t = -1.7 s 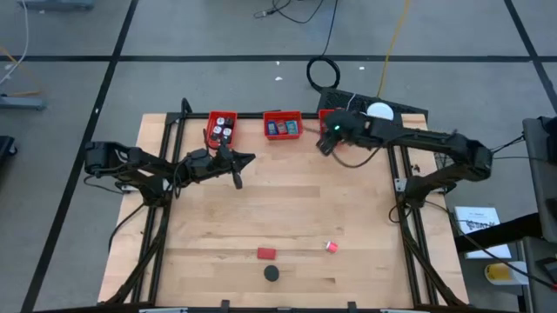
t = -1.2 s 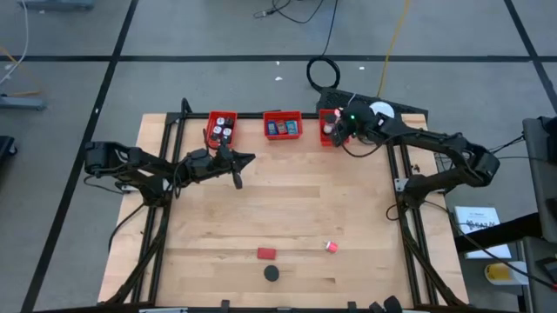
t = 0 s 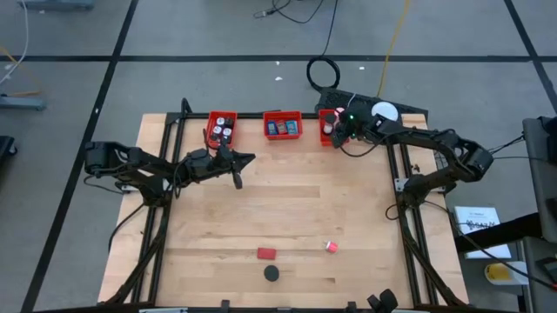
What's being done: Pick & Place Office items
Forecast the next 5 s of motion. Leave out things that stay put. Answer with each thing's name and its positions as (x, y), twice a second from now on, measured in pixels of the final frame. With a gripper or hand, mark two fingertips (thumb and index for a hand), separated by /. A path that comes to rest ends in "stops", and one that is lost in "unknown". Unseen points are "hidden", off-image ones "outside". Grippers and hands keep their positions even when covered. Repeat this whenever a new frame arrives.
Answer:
small red box: (266, 253) (266, 253) (266, 253) (266, 253) (266, 253) (266, 253) (266, 253) (266, 254) (266, 202) (265, 150) (275, 123)
robot's left gripper: (255, 155)/(256, 156) (255, 155)/(256, 156) (255, 155)/(256, 156) (255, 155)/(256, 156) (257, 159)/(258, 160) (263, 206)/(263, 206) (262, 248)/(262, 257) (263, 243)/(264, 260) (260, 232)/(261, 241) (262, 153)/(266, 161) (274, 119)/(276, 126)
robot's right gripper: (333, 129)/(342, 123) (335, 127)/(345, 121) (332, 125)/(344, 117) (334, 119)/(344, 110) (324, 158)/(324, 157) (323, 163)/(323, 163) (322, 167)/(322, 166) (320, 170)/(320, 170) (320, 171)/(320, 171) (320, 168)/(320, 168) (320, 167)/(320, 167)

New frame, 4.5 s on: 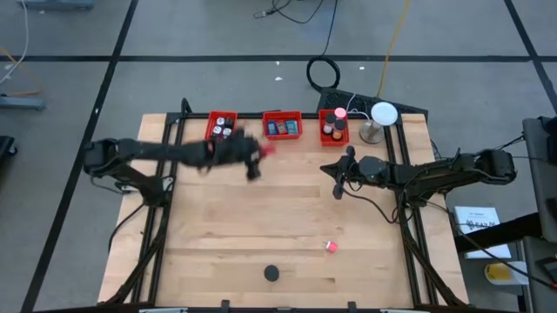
small red box: (265, 150) (275, 123) (283, 121) (281, 122) stops
hand on the left: outside (238, 310)/(237, 302) outside (249, 295)/(250, 284) (246, 299)/(246, 290) (236, 309)/(235, 300) outside outside outside outside outside
robot's left gripper: (262, 153)/(266, 161) (274, 119)/(276, 126) (280, 119)/(282, 126) (278, 120)/(280, 127) (278, 120)/(281, 129) (266, 125)/(268, 131) (264, 155)/(264, 155) (266, 171)/(266, 171) (265, 167)/(266, 169) stops
robot's right gripper: (320, 168)/(320, 168) (320, 167)/(320, 167) (320, 167)/(320, 167) (320, 167)/(320, 167) (320, 167)/(320, 167) (320, 168)/(320, 168) (320, 178)/(320, 178) (330, 199)/(330, 198) (334, 242)/(339, 233) (333, 251)/(339, 239) (331, 246)/(333, 239)

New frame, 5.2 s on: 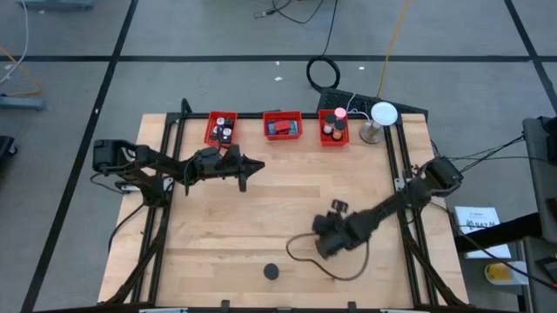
small pink bottle with white cap: hidden (282, 177) (282, 173) (281, 172) (281, 172) (275, 169) (246, 147) hidden hidden hidden hidden
robot's left gripper: (265, 164)/(265, 165) (264, 174)/(266, 175) (274, 170)/(280, 174) (281, 175)/(286, 177) (277, 171)/(281, 175) (278, 175)/(282, 178) (264, 165)/(268, 168) (218, 141)/(223, 143) (219, 133)/(225, 135) stops
robot's right gripper: (324, 230)/(326, 224) (282, 182)/(284, 176) (281, 175)/(283, 168) (281, 174)/(283, 168) (278, 175)/(280, 169) (276, 177)/(277, 171) (278, 180)/(282, 168) (279, 181)/(280, 180) stops

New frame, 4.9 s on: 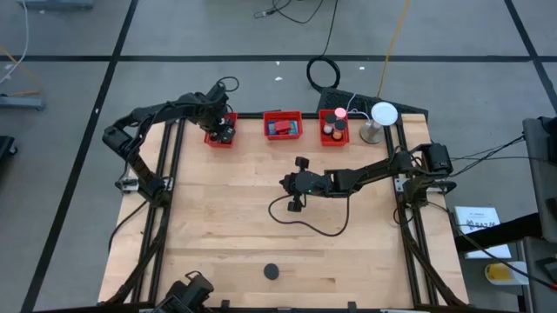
blue bottle with black cap: (272, 272) (272, 272) (272, 272) (272, 272) (272, 272) (272, 272) (272, 272) (272, 272) (272, 271) (273, 269) (283, 252)
robot's left gripper: (216, 132)/(223, 136) (214, 125)/(219, 130) (216, 135)/(221, 139) (213, 133)/(219, 138) (213, 134)/(216, 139) (242, 146)/(242, 147) (249, 197)/(249, 197) (251, 237)/(251, 239) (260, 263)/(260, 278) (273, 262)/(276, 278) (285, 256)/(287, 266)
robot's right gripper: (280, 181)/(280, 181) (280, 181)/(280, 181) (279, 181)/(280, 181) (279, 182)/(279, 181) (279, 182)/(279, 182) (283, 184)/(283, 184) (293, 188)/(293, 188) (298, 199)/(298, 199) stops

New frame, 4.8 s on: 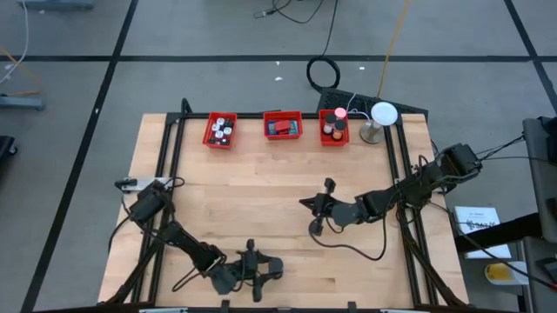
blue bottle with black cap: (276, 266) (296, 224) (317, 182) (323, 163) stops
robot's left gripper: (280, 261)/(282, 273) (301, 222)/(303, 232) (323, 166)/(325, 174) (326, 153)/(329, 162) (315, 153)/(319, 165) (274, 158)/(276, 164) (262, 165)/(263, 167) stops
robot's right gripper: (299, 201)/(299, 201) (309, 190)/(309, 190) (327, 163)/(327, 163) (332, 152)/(332, 152) (332, 147)/(333, 146) (323, 147)/(324, 146) (323, 162)/(326, 150) (322, 168)/(319, 153) (322, 166)/(319, 151) stops

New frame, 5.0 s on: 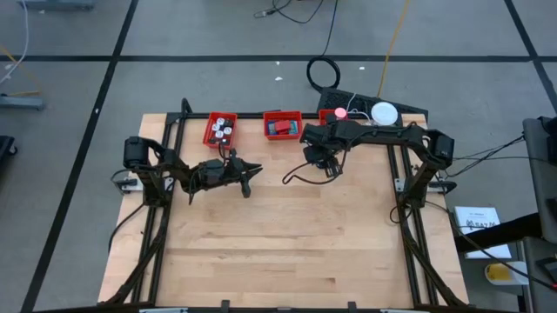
blue bottle with black cap: (321, 160) hidden hidden hidden hidden hidden hidden (328, 133) stops
robot's left gripper: (262, 166)/(263, 168) (262, 166)/(263, 168) (262, 166)/(263, 168) (262, 166)/(263, 168) (262, 166)/(263, 168) (262, 166)/(263, 168) (260, 164)/(261, 166) (250, 161)/(251, 163) (245, 164)/(245, 164) (235, 159)/(235, 159) (225, 163)/(225, 164)
robot's right gripper: (323, 162)/(320, 152) (324, 141)/(320, 130) (329, 133)/(326, 122) (328, 134)/(324, 124) (328, 137)/(325, 127) (327, 135)/(324, 121) (315, 137)/(315, 134) (317, 153)/(317, 153) (332, 150)/(332, 150) (344, 155)/(344, 155) (352, 157)/(352, 157)

